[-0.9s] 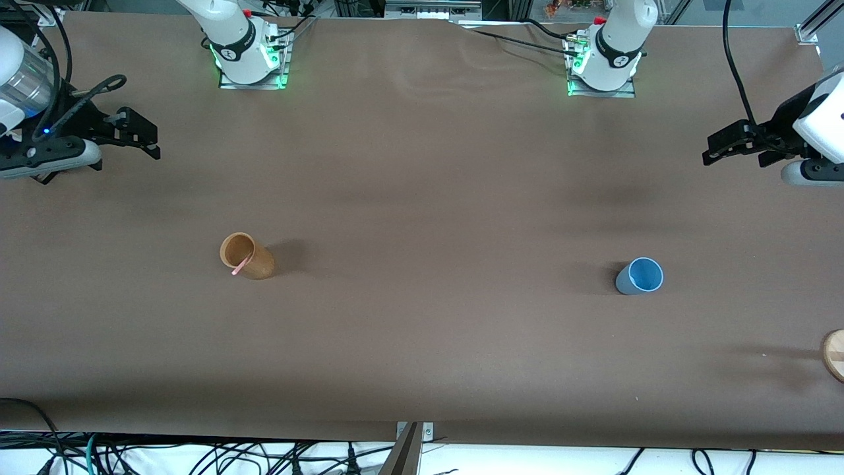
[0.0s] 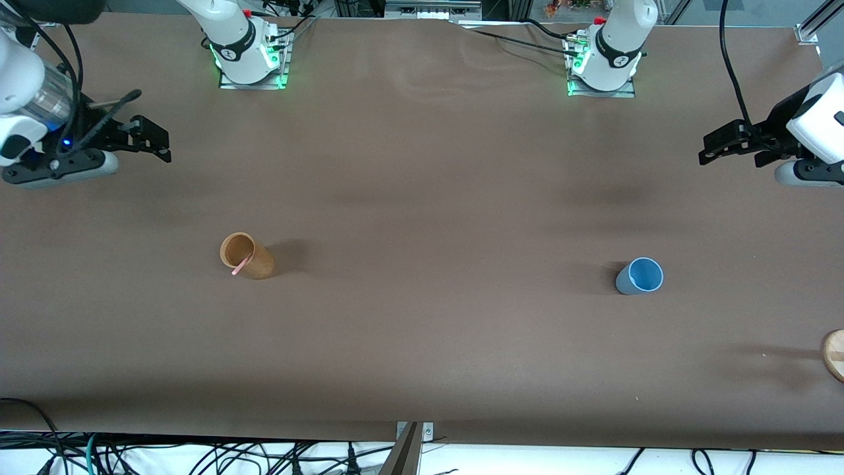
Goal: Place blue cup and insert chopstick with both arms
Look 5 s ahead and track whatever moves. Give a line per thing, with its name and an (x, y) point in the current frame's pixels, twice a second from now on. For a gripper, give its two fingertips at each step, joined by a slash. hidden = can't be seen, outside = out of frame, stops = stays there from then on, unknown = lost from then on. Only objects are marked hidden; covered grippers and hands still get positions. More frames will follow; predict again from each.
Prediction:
blue cup: (640, 276) (640, 276) (640, 276) (640, 276) (640, 276) (640, 276) (640, 276) (640, 276) (626, 275) (606, 274) hidden
robot's left gripper: (701, 159)/(753, 161) (697, 173)/(748, 175) (659, 243)/(704, 245) (627, 290)/(667, 292) (611, 288)/(648, 290) (612, 283)/(650, 286) (609, 274)/(647, 277) (603, 264)/(638, 267) (615, 266)/(626, 266) (609, 270)/(611, 270) (495, 254)/(497, 253)
robot's right gripper: (116, 169)/(167, 159) (143, 194)/(189, 185) (170, 229)/(212, 220) (204, 254)/(243, 244) (222, 264)/(248, 257) (234, 263)/(243, 260) (235, 264)/(235, 264) (233, 264)/(236, 263) (224, 272)/(250, 265) (236, 270)/(242, 268) (232, 266)/(236, 265)

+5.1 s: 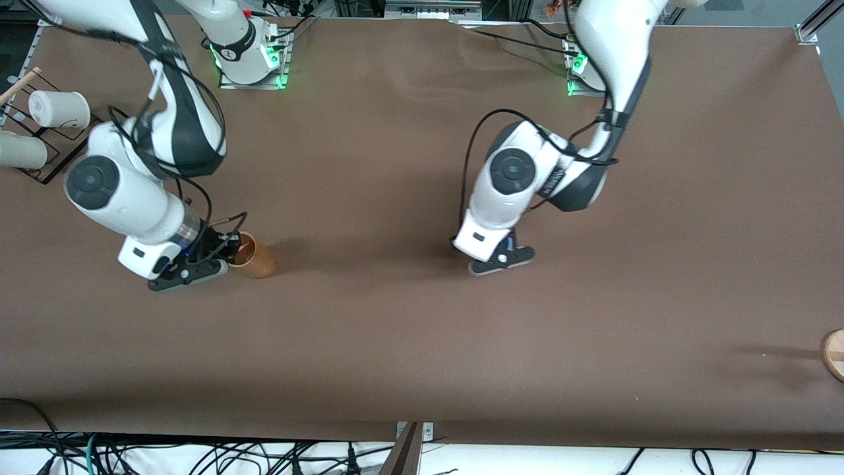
pink chopstick: (232, 261) (205, 212) (268, 204) hidden hidden hidden (452, 234) (451, 243) stops
robot's left gripper: (474, 251)/(476, 250) (435, 240)/(437, 239) (429, 248)/(446, 239) (450, 230)/(490, 216) (639, 224)/(692, 230) (737, 182)/(795, 187) (714, 159)/(768, 166) (706, 165)/(760, 172) (695, 170)/(749, 179) (685, 173)/(739, 183) (672, 173)/(725, 185)
robot's right gripper: (226, 261)/(229, 260) (199, 217)/(203, 216) (262, 209)/(266, 207) (338, 205)/(341, 204) (408, 218)/(412, 217) (439, 232)/(443, 232) (448, 234)/(452, 233) (425, 245)/(455, 243) (336, 232)/(383, 229) (196, 206)/(245, 194) (168, 189)/(217, 174)

